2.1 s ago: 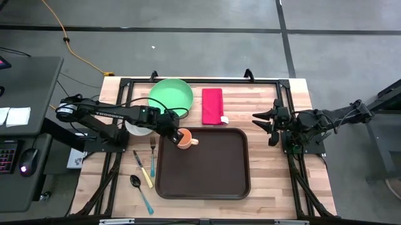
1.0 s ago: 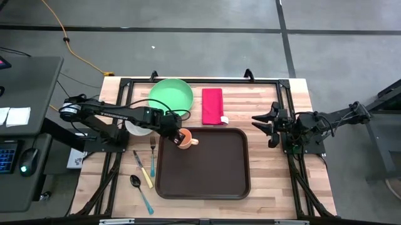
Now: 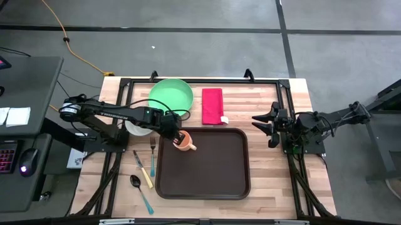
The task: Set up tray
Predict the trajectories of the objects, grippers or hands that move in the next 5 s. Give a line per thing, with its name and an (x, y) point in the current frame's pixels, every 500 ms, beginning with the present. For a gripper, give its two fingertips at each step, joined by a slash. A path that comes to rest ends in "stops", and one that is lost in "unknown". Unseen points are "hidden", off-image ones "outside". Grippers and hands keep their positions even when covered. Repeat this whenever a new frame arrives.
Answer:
peach mug: (184, 141) (177, 137) (173, 137) stops
robot's left gripper: (175, 134)/(176, 135) (170, 129)/(171, 130) (166, 130)/(167, 131) (165, 130)/(166, 131) (165, 130)/(166, 130) (165, 129)/(166, 130) (165, 129)/(166, 130) (163, 128)/(167, 130) (162, 127)/(168, 130) (162, 123)/(167, 126) (157, 119)/(163, 122)

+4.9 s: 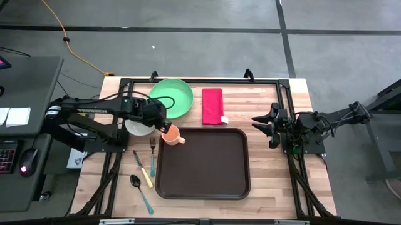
robot's left gripper: (159, 120)/(164, 123) (156, 119)/(162, 122) (158, 118)/(163, 121) (164, 104)/(169, 107) (157, 89)/(163, 92) (159, 85)/(164, 87) (157, 85)/(163, 86) (160, 83)/(166, 84) (158, 82)/(163, 82) (154, 88)/(159, 89) (150, 90)/(155, 91)
robot's right gripper: (252, 124)/(252, 120) (252, 125)/(252, 120) (250, 128)/(250, 124) (250, 132)/(250, 128) (250, 131)/(250, 127) (250, 129)/(250, 125) (249, 130)/(250, 126) (249, 129)/(250, 125) stops

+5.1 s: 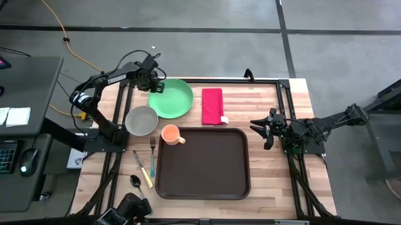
green plate: (170, 98) (170, 98) (170, 98) (170, 98) (171, 98) (173, 98) (174, 96) (176, 90) (177, 84) (182, 87) (188, 91)
robot's left gripper: (148, 90)/(154, 91) (146, 91)/(152, 92) (147, 94)/(152, 95) (149, 94)/(155, 96) (150, 94)/(153, 95) (152, 93)/(154, 93) (157, 92)/(157, 92) (158, 78)/(158, 78) (156, 76)/(156, 76) (161, 71)/(162, 71) (168, 74)/(168, 75)

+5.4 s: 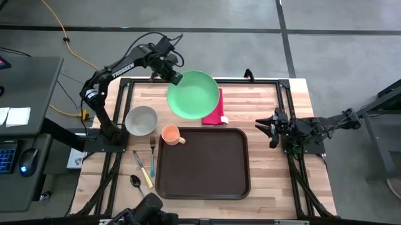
green plate: (193, 95) (196, 108) (198, 122) (201, 134) (203, 143) (205, 151) (206, 157) (208, 160) (210, 159) (206, 162) (201, 164)
robot's left gripper: (176, 81)/(176, 81) (185, 93)/(185, 93) (187, 104)/(187, 104) (189, 112)/(190, 113) (193, 120)/(194, 121) (194, 127)/(194, 127) (194, 132)/(194, 132) (200, 135)/(200, 135) (198, 134)/(199, 135) (196, 140)/(197, 140) (194, 138)/(194, 138)

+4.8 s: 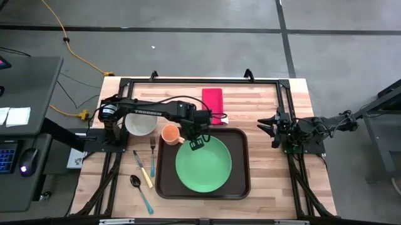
green plate: (203, 164) (197, 164) (197, 163) (195, 165) (197, 165) (197, 166) (197, 168) stops

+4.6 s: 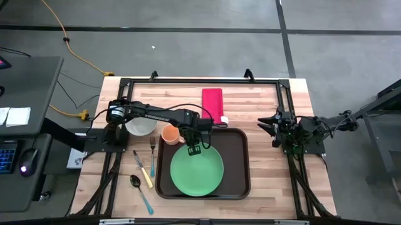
robot's left gripper: (194, 143)/(194, 145) (194, 143)/(194, 146) (198, 140)/(199, 143) (198, 131)/(198, 134) (189, 124)/(190, 127) (185, 120)/(186, 124) (183, 118)/(184, 122) (183, 120)/(183, 124) (184, 120)/(183, 124) (177, 111)/(176, 115) (157, 118)/(157, 121)

